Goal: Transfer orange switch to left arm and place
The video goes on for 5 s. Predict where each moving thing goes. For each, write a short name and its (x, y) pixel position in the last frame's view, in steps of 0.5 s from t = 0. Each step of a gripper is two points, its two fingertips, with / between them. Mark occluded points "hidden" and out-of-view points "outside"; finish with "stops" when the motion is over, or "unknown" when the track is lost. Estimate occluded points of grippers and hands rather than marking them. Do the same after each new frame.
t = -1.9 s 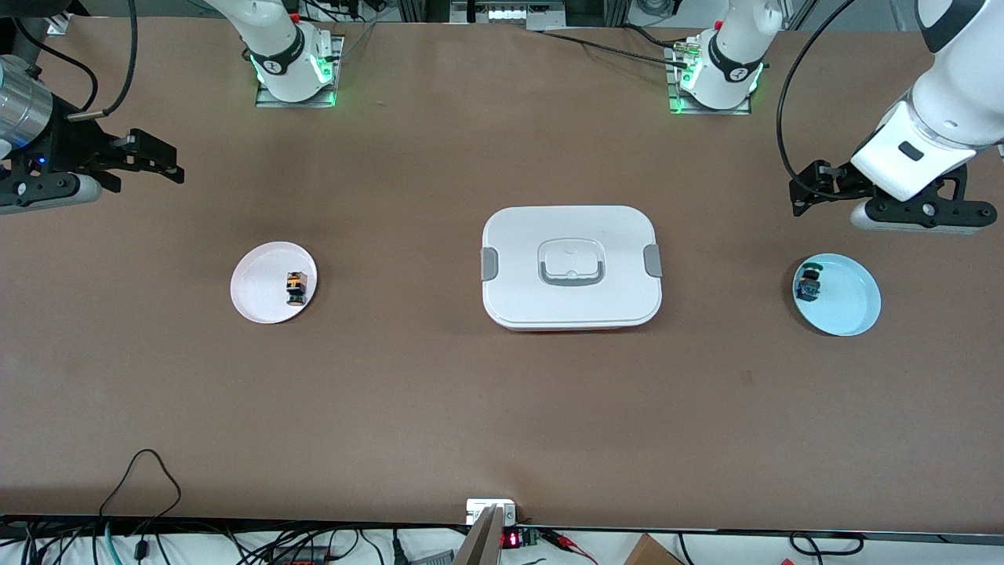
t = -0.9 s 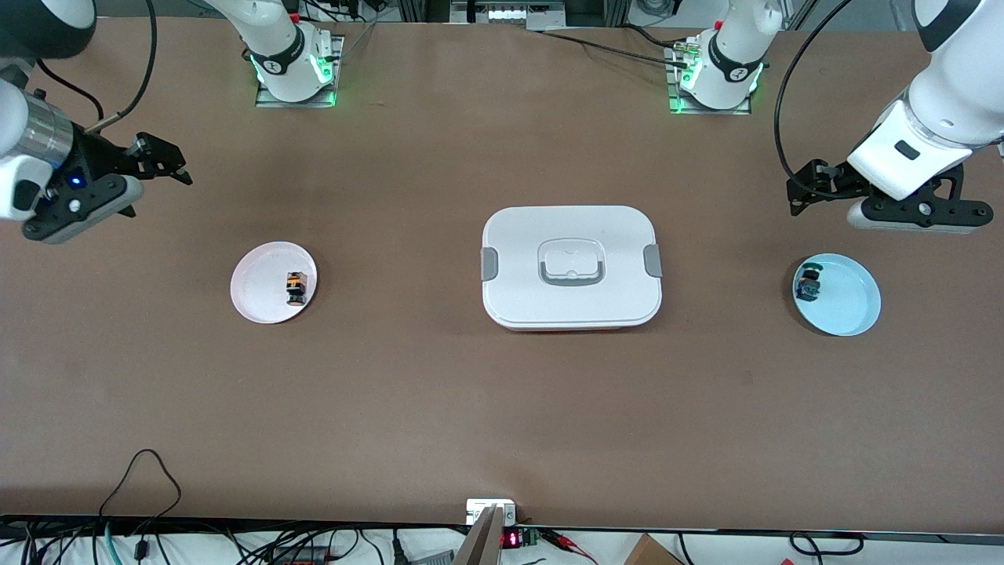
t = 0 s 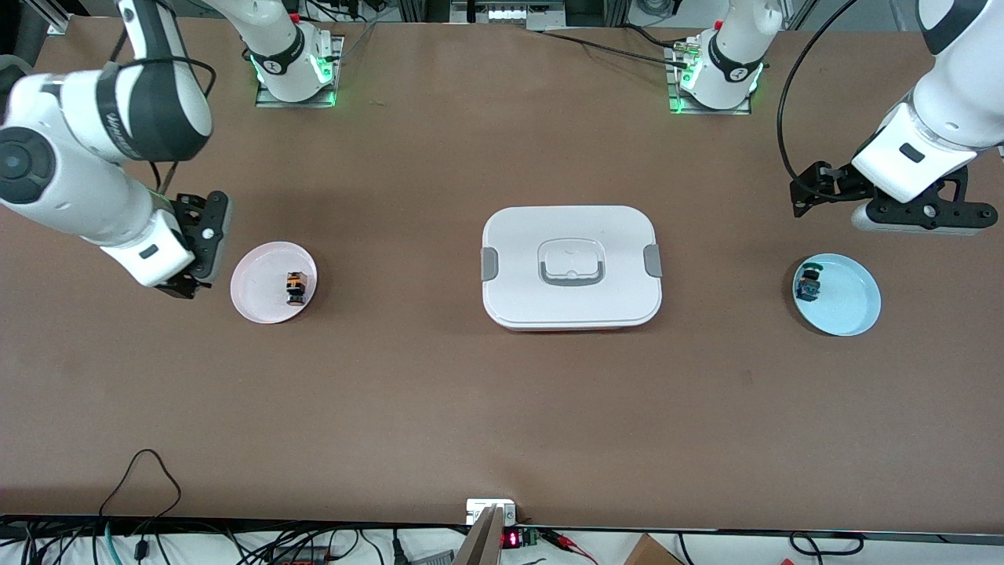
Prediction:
orange and black switch: (295, 287) (295, 287) (295, 287) (295, 287) (295, 287) (295, 287) (295, 287) (328, 277) (369, 264) (410, 251) (474, 232)
robot's right gripper: (206, 284)/(218, 234) (256, 304)/(262, 260) (277, 312)/(278, 272) (283, 307)/(283, 268) (288, 307)/(287, 269) (291, 310)/(291, 272) (293, 308)/(293, 280) (288, 300)/(288, 270) (313, 280)/(314, 247) (400, 272)/(403, 237) (473, 255)/(477, 216)

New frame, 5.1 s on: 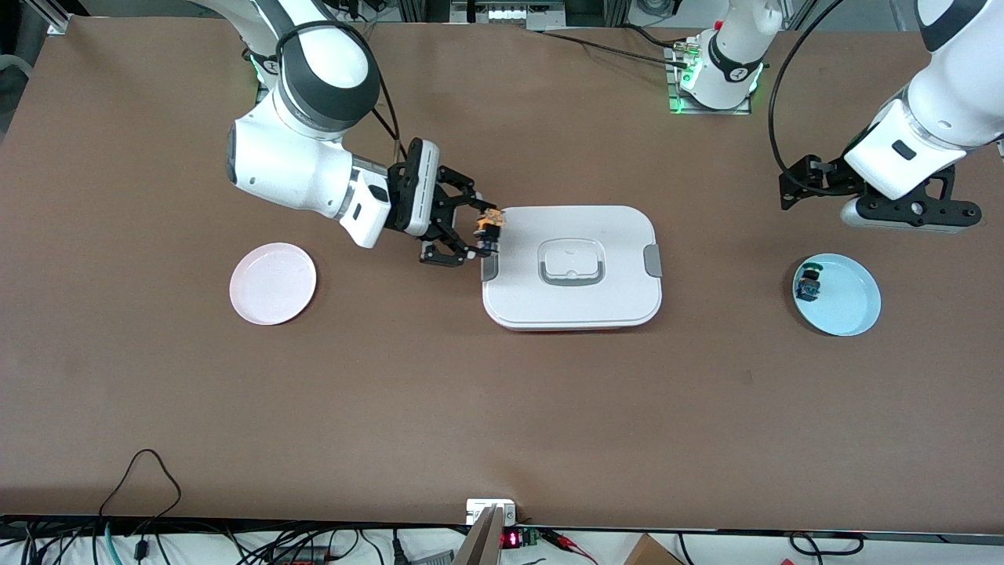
orange and black switch: (489, 228) (547, 197) (574, 179) (583, 183) (591, 187) (599, 192) (601, 192) (603, 193) (608, 196) (620, 199) (643, 204)
robot's left gripper: (786, 204)/(848, 209) (734, 180)/(783, 190) (702, 171)/(721, 178) (664, 162)/(659, 185) (649, 175)/(638, 200) (605, 175)/(597, 198) (598, 186)/(595, 195) (599, 185)/(596, 195) (605, 183)/(601, 192) (618, 187)/(614, 196) (643, 192)/(645, 203)
robot's right gripper: (486, 253)/(491, 213) (545, 224)/(551, 181) (572, 208)/(576, 163) (598, 215)/(602, 170) (598, 217)/(602, 172) (599, 219)/(603, 174) (599, 221)/(604, 176) (600, 221)/(605, 176) (585, 235)/(593, 173) (515, 250)/(512, 187) (420, 243)/(408, 183)

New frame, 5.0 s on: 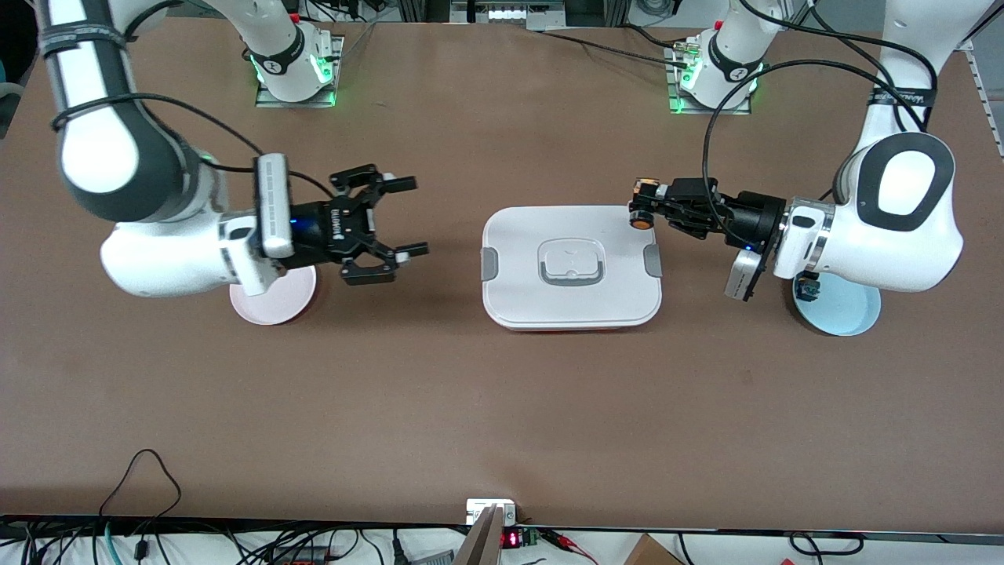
orange and black switch: (643, 204) hidden hidden hidden hidden hidden hidden hidden hidden hidden (847, 292)
robot's left gripper: (641, 191)/(642, 201) (702, 211)/(711, 223) (785, 230)/(796, 244) (850, 276)/(858, 292) (871, 292)/(876, 308) (860, 288)/(862, 304) (855, 288)/(857, 303) (853, 284)/(855, 298) (851, 280)/(854, 302) (866, 274)/(873, 316) (879, 256)/(901, 299)
robot's right gripper: (428, 244)/(417, 184) (335, 242)/(324, 182) (268, 227)/(257, 165) (188, 202)/(190, 138) (106, 178)/(136, 122) (106, 176)/(153, 129) (87, 184)/(154, 162) (101, 213)/(164, 194) (102, 218)/(163, 201) (107, 215)/(167, 196) (110, 209)/(170, 191)

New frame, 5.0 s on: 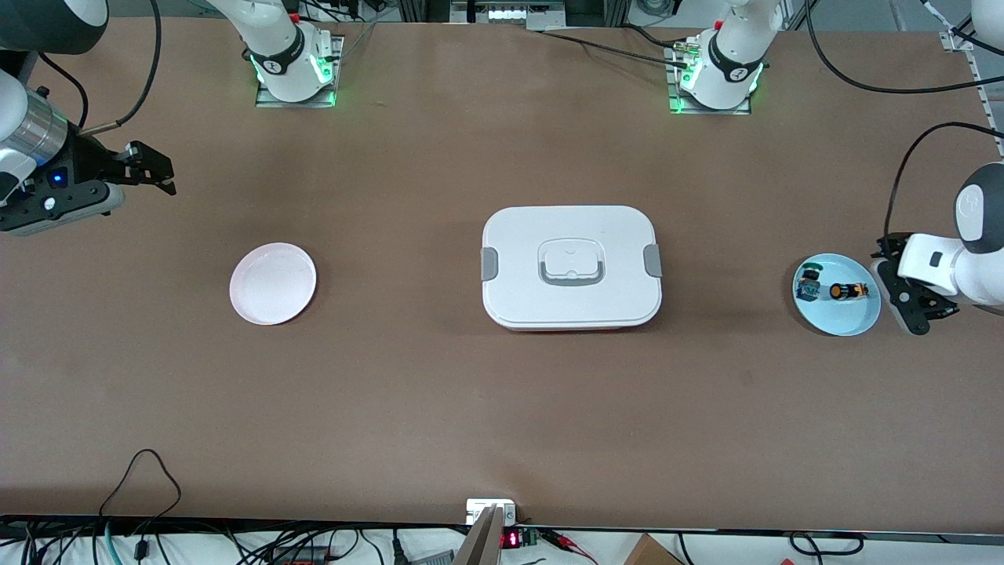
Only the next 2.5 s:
robot's left gripper: (877, 255)/(900, 298) (830, 244)/(870, 275) (783, 228)/(837, 245) (817, 232)/(877, 234) (847, 215)/(909, 214) (838, 212)/(898, 212)

